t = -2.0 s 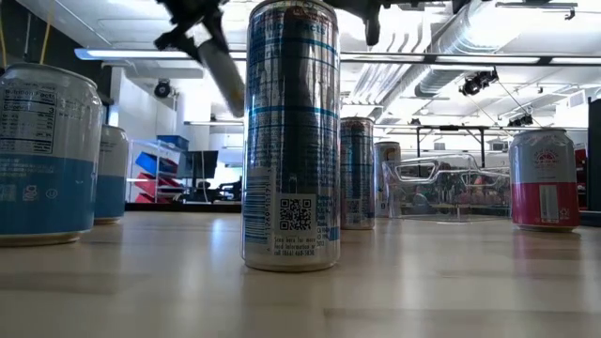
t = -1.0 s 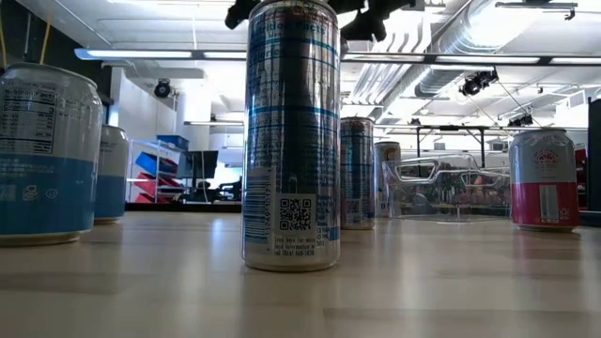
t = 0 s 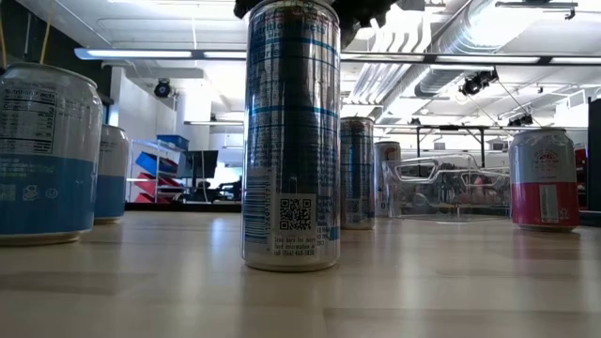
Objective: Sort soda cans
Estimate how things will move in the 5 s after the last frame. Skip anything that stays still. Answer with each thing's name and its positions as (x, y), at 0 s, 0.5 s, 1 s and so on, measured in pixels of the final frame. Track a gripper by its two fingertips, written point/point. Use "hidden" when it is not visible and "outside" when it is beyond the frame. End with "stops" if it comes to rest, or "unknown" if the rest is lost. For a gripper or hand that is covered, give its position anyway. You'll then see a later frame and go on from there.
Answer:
slim white and yellow can: (315, 19) (336, 11) (333, 11) (316, 6) (316, 6) (319, 9) (335, 33) (388, 80) (408, 123) (401, 154) (388, 169)
clear plastic bin: (448, 189) (448, 189) (448, 189) (448, 189) (448, 189) (448, 189) (448, 189) (448, 189) (448, 189) (440, 189) (410, 189)
robot's left gripper: (285, 14)/outside (265, 19)/outside (300, 4)/outside outside outside (298, 10)/outside (339, 24)/(348, 8) (387, 70)/(399, 56) (419, 100)/(434, 88) (402, 147)/(420, 141) (371, 151)/(384, 150)
robot's right gripper: (327, 20)/(334, 29) (356, 18)/(364, 27) outside/(343, 16) outside/(317, 8) outside/(318, 9) outside/(354, 10) outside outside outside outside outside

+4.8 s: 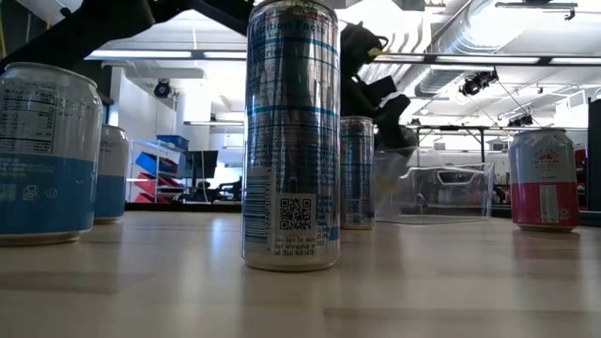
slim white and yellow can: (388, 169) hidden hidden (218, 167) (208, 160) (191, 148) (174, 137) (158, 133) (173, 124) (169, 127) (150, 138)
clear plastic bin: (428, 190) (383, 188) (355, 188) (290, 186) (242, 184) (226, 183) (210, 182) (189, 181) (183, 181) stops
robot's left gripper: (388, 152)/(403, 149) (346, 155)/(356, 157) (329, 144)/(341, 143) (266, 145)/(280, 143) (204, 138)/(220, 135) (188, 101)/(202, 94) (183, 120)/(197, 115) (164, 120)/(178, 123) (182, 105)/(197, 103) (177, 117)/(192, 114) (154, 124)/(171, 124)
robot's right gripper: outside outside outside outside outside (314, 88)/(316, 90) (312, 151)/(312, 151) (312, 153)/(312, 153) (290, 140)/(290, 140) (268, 151)/(268, 151) (262, 162)/(262, 162)

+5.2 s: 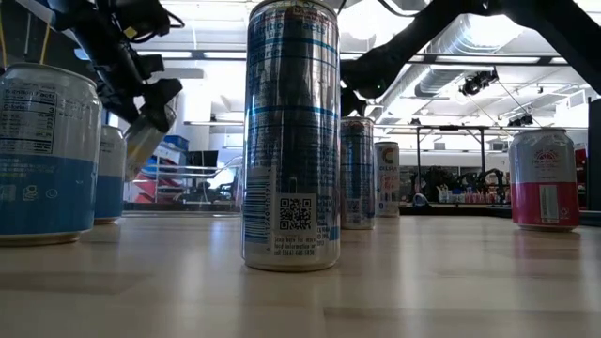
slim white and yellow can: (144, 143) (149, 143) (155, 143) (161, 158) (172, 150) (162, 154) (158, 164) (155, 174) stops
clear plastic bin: (182, 181) (176, 181) (170, 181) stops
robot's left gripper: (148, 128)/(165, 129) (146, 136)/(163, 140) (158, 128)/(174, 134) (166, 146)/(182, 150) (175, 140)/(192, 140) (155, 144)/(173, 143) (156, 158)/(178, 158) (153, 155)/(176, 155) (149, 140)/(173, 138) (146, 114)/(169, 111) (156, 68)/(175, 61)
robot's right gripper: (261, 160)/(261, 160) (255, 157)/(255, 157) (248, 154)/(248, 154) (253, 139)/(253, 139) (252, 134)/(252, 134) (252, 128)/(252, 128) (249, 127)/(249, 127) (249, 127)/(249, 127) (249, 127)/(249, 127) (249, 126)/(249, 126) (262, 108)/(262, 108)

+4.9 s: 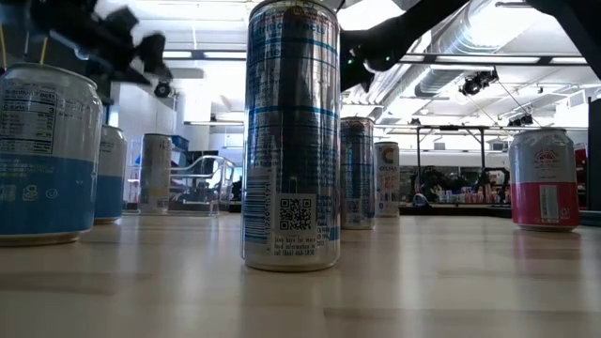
clear plastic bin: hidden hidden hidden hidden hidden hidden hidden hidden hidden (305, 14) (340, 71)
robot's left gripper: (153, 84)/(173, 79) (154, 45)/(162, 14) (162, 63)/(154, 36) (3, 68)/outside outside outside outside outside outside (242, 13)/(242, 13) (278, 92)/(278, 92)
robot's right gripper: (255, 117)/(255, 117) (283, 96)/(283, 96) (286, 100)/(286, 100) (287, 101)/(287, 101) (286, 101)/(286, 101) (286, 101)/(286, 101) (286, 100)/(286, 100) (286, 101)/(286, 101) (307, 54)/(307, 54) outside outside

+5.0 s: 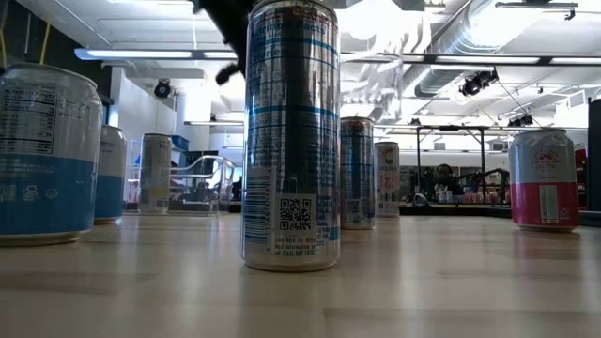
clear plastic bin: (340, 71) (338, 131) (335, 148) (333, 165) (335, 179) (338, 185) stops
white Celsius can: (386, 179) (386, 179) (386, 179) (386, 179) (386, 179) (386, 179) (386, 179) (386, 179) (393, 179) (388, 134) (365, 78)
robot's left gripper: (278, 92)/(278, 92) (274, 137)/(274, 137) (266, 158)/(266, 158) (267, 158)/(270, 157) (268, 157)/(278, 151) (263, 135)/(279, 123) (281, 66)/(289, 41) (282, 64)/(290, 38) (282, 64)/(290, 39) (260, 40)/(266, 17) (285, 62)/(293, 38)
robot's right gripper: outside outside outside outside outside (382, 3)/(387, 10) (376, 110)/(398, 114) (371, 149)/(393, 151) (378, 164)/(396, 164) (385, 118)/(400, 120) (345, 49)/(355, 67)

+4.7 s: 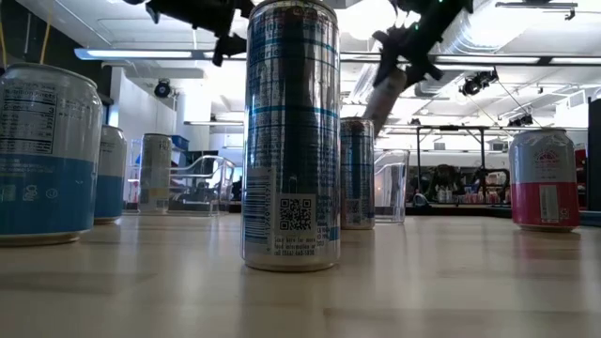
white Celsius can: (381, 103) (355, 61) (337, 32) (332, 23) hidden hidden hidden hidden hidden hidden (352, 11)
robot's left gripper: (266, 49)/(274, 26) (295, 58)/(303, 32) (317, 61)/(321, 27) (325, 57)/(327, 23) (315, 68)/(318, 43) outside outside outside outside outside (305, 9)/outside
robot's right gripper: (375, 85)/(389, 93) (336, 28)/(344, 51) (329, 17)/(337, 41) (326, 5)/(333, 32) outside/(341, 7) outside outside outside outside outside/(346, 10) (351, 18)/(356, 37)

